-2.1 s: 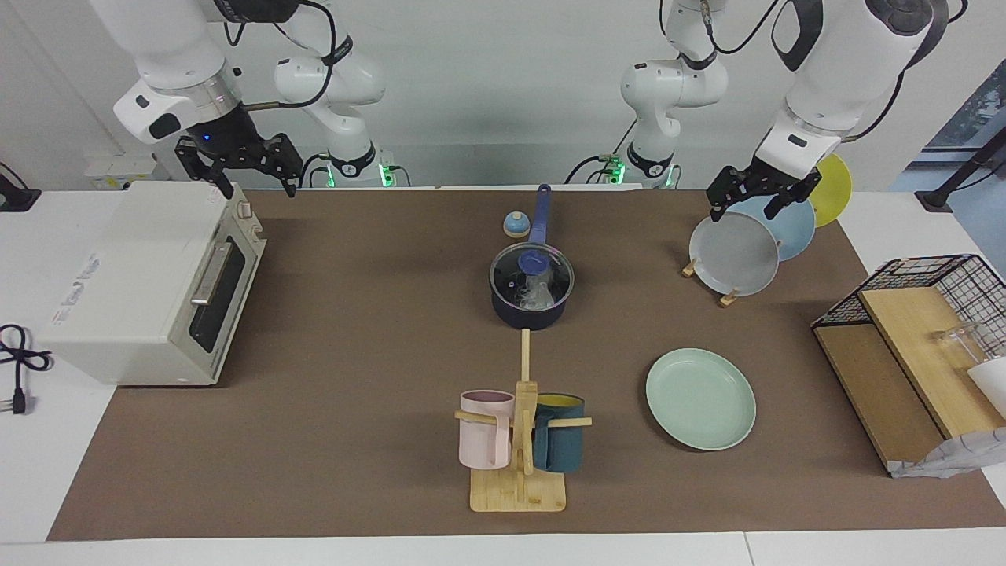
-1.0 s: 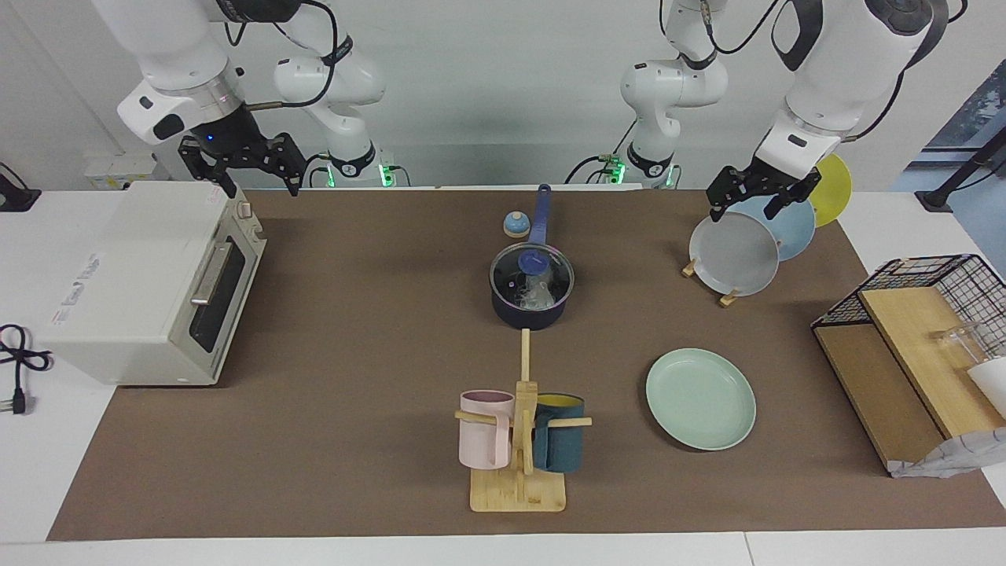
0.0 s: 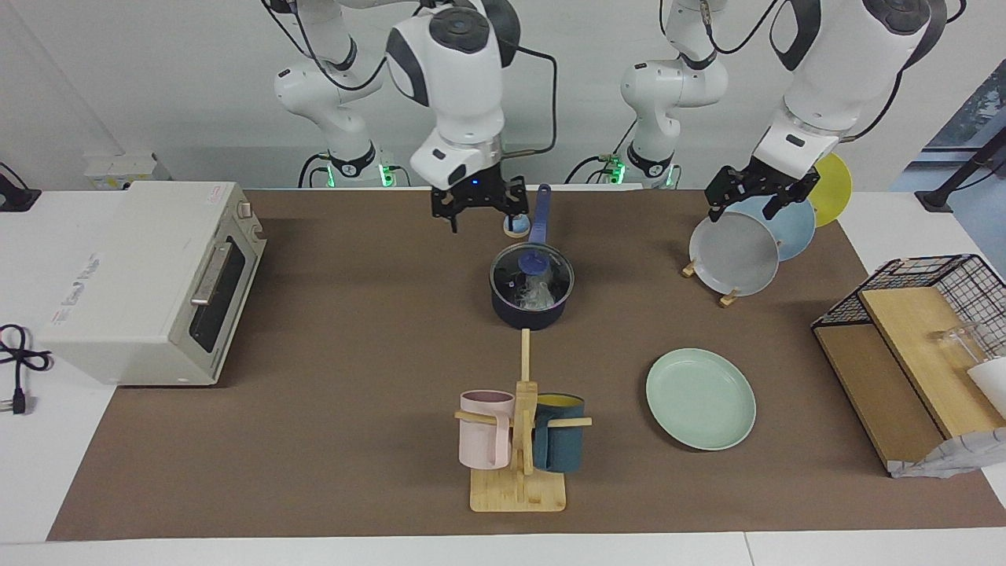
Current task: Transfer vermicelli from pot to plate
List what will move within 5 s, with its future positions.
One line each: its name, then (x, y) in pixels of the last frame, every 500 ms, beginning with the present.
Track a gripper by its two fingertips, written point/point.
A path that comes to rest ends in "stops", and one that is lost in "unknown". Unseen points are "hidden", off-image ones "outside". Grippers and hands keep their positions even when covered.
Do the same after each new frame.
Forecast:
glass lid with blue knob: (531, 278) (531, 278) (531, 278) (531, 278) (531, 278) (531, 278) (531, 277) (489, 284) (406, 310) (346, 329) (342, 328)
robot's left gripper: (717, 218)/(767, 215) (717, 218)/(767, 215) (717, 218)/(767, 215) (716, 219)/(767, 216) (716, 219)/(767, 216) (716, 219)/(767, 216) (711, 218)/(761, 216) (703, 219)/(753, 218) (606, 243)/(653, 245) (510, 269)/(552, 273) (504, 277)/(544, 281)
robot's right gripper: (457, 230)/(508, 228) (500, 248)/(548, 247) (511, 244)/(556, 243) (513, 260)/(556, 258) (515, 264)/(554, 262) (518, 266)/(549, 265) (518, 266)/(548, 265) (491, 259)/(523, 257) (371, 302)/(406, 298) (327, 320)/(359, 316) (324, 315)/(356, 312)

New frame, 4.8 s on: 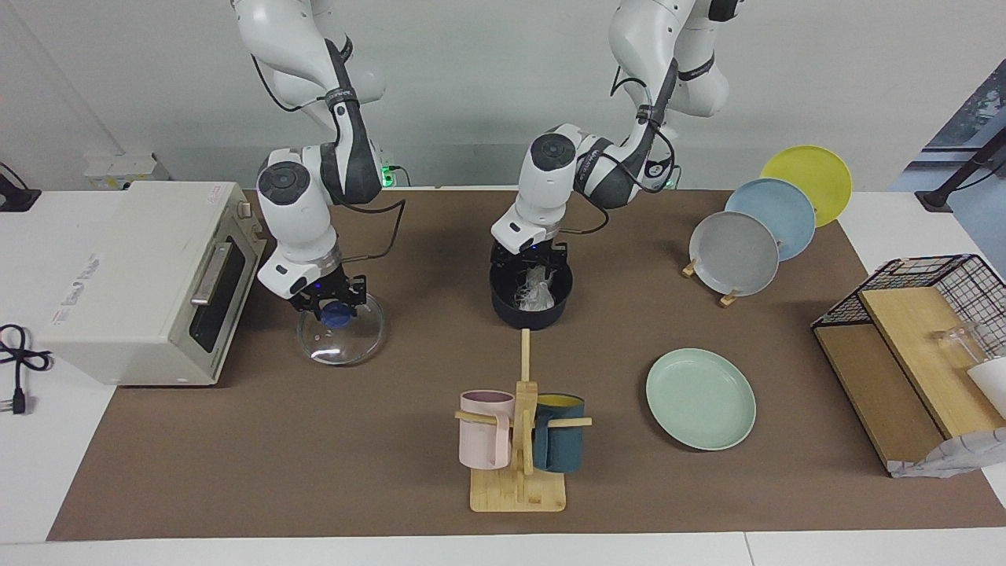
white vermicelli bundle: (536, 289) (535, 290) (533, 292) (538, 290) (593, 297) (672, 338) (702, 388) (699, 405) stops
robot's left gripper: (504, 276)/(544, 279) (502, 279)/(542, 283) (516, 285)/(528, 287) (530, 279)/(534, 279) (589, 263)/(594, 263) (697, 311)/(701, 311) (703, 372)/(707, 372) (697, 384)/(713, 386) (725, 306)/(775, 310) (733, 224)/(782, 224) (727, 207)/(776, 204)
robot's right gripper: (323, 318)/(354, 314) (317, 312)/(360, 307) (297, 284)/(346, 280) (236, 222)/(294, 222) (231, 212)/(288, 213) (229, 211)/(287, 212) stops

